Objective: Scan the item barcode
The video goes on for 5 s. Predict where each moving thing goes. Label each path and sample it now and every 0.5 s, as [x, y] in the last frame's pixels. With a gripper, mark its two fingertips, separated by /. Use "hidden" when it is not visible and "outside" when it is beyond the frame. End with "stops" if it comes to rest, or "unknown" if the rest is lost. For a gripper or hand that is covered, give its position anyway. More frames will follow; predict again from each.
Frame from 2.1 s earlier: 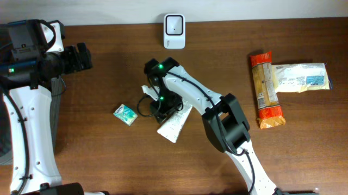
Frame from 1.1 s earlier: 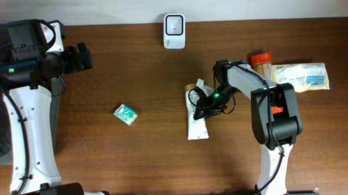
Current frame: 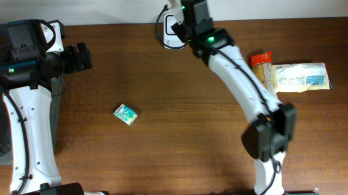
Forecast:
white tube with gold cap: hidden [189, 22] [206, 51] [227, 84] [241, 96] [253, 97] stops
small teal tissue pack: [126, 115] [126, 115] [126, 115] [126, 115] [125, 115] [124, 116] [162, 93] [172, 97] [168, 99] [180, 68] [185, 60]
right gripper: [178, 12]/[186, 8] [182, 21]/[193, 21] [200, 53]/[212, 52] [221, 88]/[234, 86] [190, 108]/[195, 103] [134, 122]/[127, 112] [164, 95]/[158, 86] [176, 97]/[169, 92] [172, 101]/[169, 94] [185, 74]/[183, 68] [186, 49]/[187, 45]

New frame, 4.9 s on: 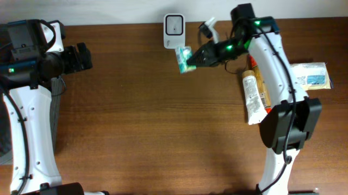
white tube with gold cap: [254, 97] [254, 97] [254, 97] [256, 98] [262, 99] stops
small teal tissue pack: [185, 60] hidden hidden hidden [229, 100] [229, 100] [243, 99] stops
left gripper: [84, 44]/[90, 65] [84, 44]/[90, 65] [84, 44]/[90, 65] [84, 44]/[90, 65] [84, 44]/[90, 65] [84, 44]/[90, 65] [84, 44]/[90, 65] [84, 44]/[90, 65] [84, 44]/[90, 65] [83, 60]/[95, 76] [82, 86]/[104, 96]
right gripper: [189, 65]/[187, 60] [177, 5]/[186, 2] [173, 29]/[179, 25] [190, 69]/[187, 60] [231, 90]/[254, 90] [207, 93]/[224, 94] [239, 99]/[252, 100] [279, 99]/[270, 65] [259, 109]/[274, 87] [237, 117]/[270, 108] [236, 119]/[267, 110]

